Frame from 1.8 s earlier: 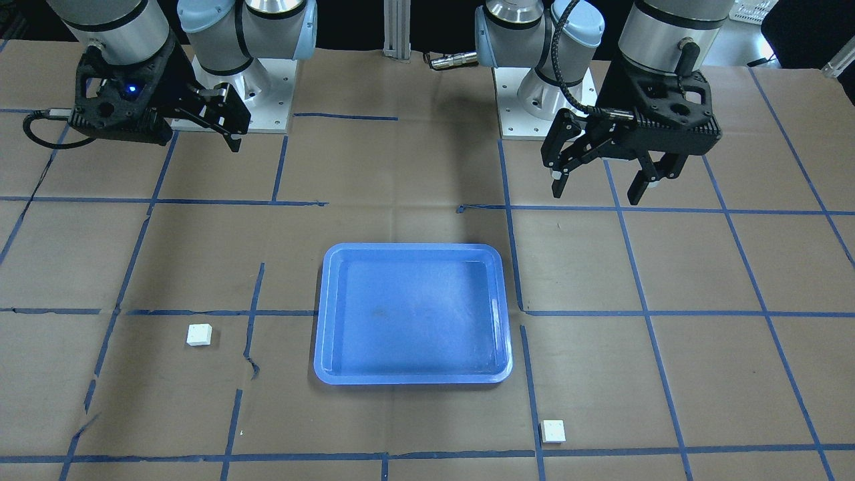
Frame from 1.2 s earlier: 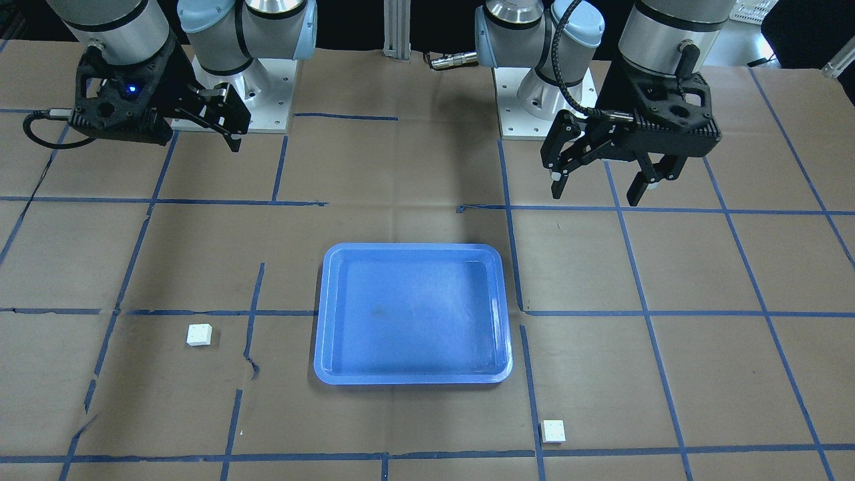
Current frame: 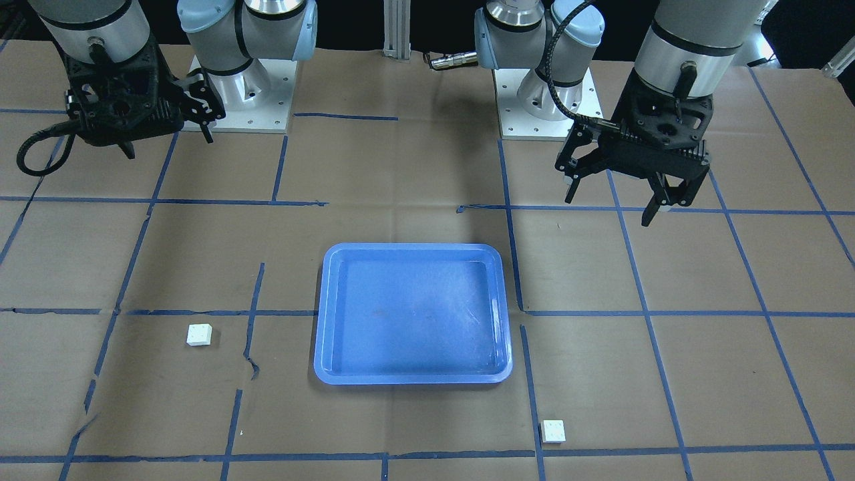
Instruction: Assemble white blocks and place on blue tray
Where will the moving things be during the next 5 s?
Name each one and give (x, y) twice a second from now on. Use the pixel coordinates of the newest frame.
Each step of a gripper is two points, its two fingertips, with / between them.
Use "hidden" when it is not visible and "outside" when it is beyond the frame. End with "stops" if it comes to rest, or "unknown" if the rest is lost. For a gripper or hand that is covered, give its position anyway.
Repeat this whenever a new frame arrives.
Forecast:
small white block: (552, 430) (552, 430) (552, 430) (552, 430) (552, 430) (552, 430) (552, 430) (549, 416) (546, 400) hidden hidden
robot's left gripper: (637, 223)/(568, 201) (619, 288)/(571, 243) (607, 359)/(572, 306) (596, 424)/(569, 365) (572, 453)/(565, 395) (560, 458)/(557, 404) (555, 453)/(553, 413) (556, 443)/(555, 422) (529, 392)/(529, 371) (467, 338)/(468, 319) (431, 333)/(433, 315)
robot's right gripper: (209, 142)/(138, 155) (145, 148)/(77, 182) (100, 176)/(57, 230) (107, 219)/(86, 277) (155, 246)/(142, 300) (188, 273)/(181, 320) (197, 290)/(191, 335) (199, 298)/(192, 344) (200, 302)/(193, 348) (201, 302)/(194, 348) (204, 311)/(200, 342)

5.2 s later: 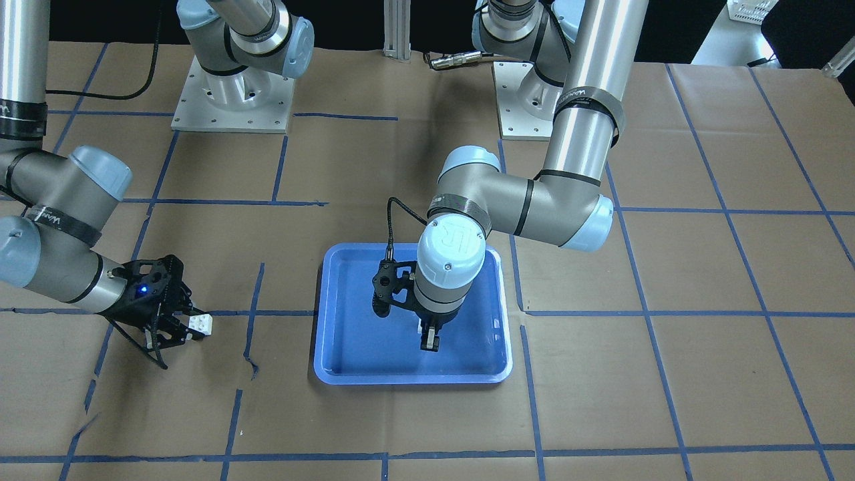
small white block: (200, 325) (189, 329) (195, 326) (236, 310) (277, 294) (320, 301) (363, 308) (394, 314) (394, 320) stops
robot's left gripper: (427, 333)/(430, 316) (427, 329)/(429, 303) (429, 329)/(427, 288) (449, 320)/(442, 277) (486, 276)/(467, 231) (527, 237)/(481, 198) (586, 212)/(520, 188) (613, 187)/(543, 176) (626, 190)/(556, 177) stops
robot's right gripper: (204, 317)/(202, 337) (198, 322)/(195, 340) (184, 319)/(178, 338) (210, 294)/(204, 313) (279, 287)/(275, 306) (354, 292)/(351, 310) (391, 298)/(389, 315) (394, 310)/(392, 327) (395, 315)/(393, 332) (397, 315)/(395, 332) (403, 312)/(401, 329)

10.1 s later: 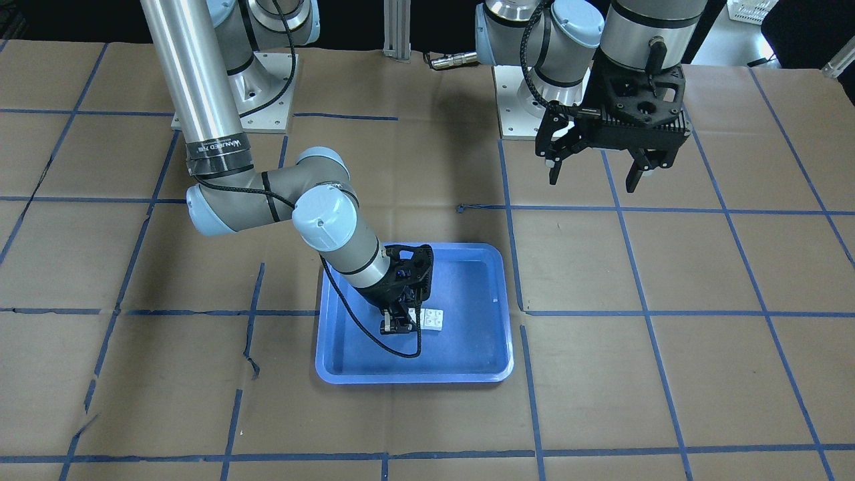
robot's right gripper: (416, 312)/(414, 329) (416, 312)/(414, 329) (417, 311)/(414, 331) (416, 299)/(411, 340) (416, 297)/(409, 341) (406, 288)/(396, 332) (366, 272)/(348, 318) (313, 258)/(274, 297) (265, 234)/(205, 249) (232, 180)/(164, 177) (238, 170)/(171, 164)

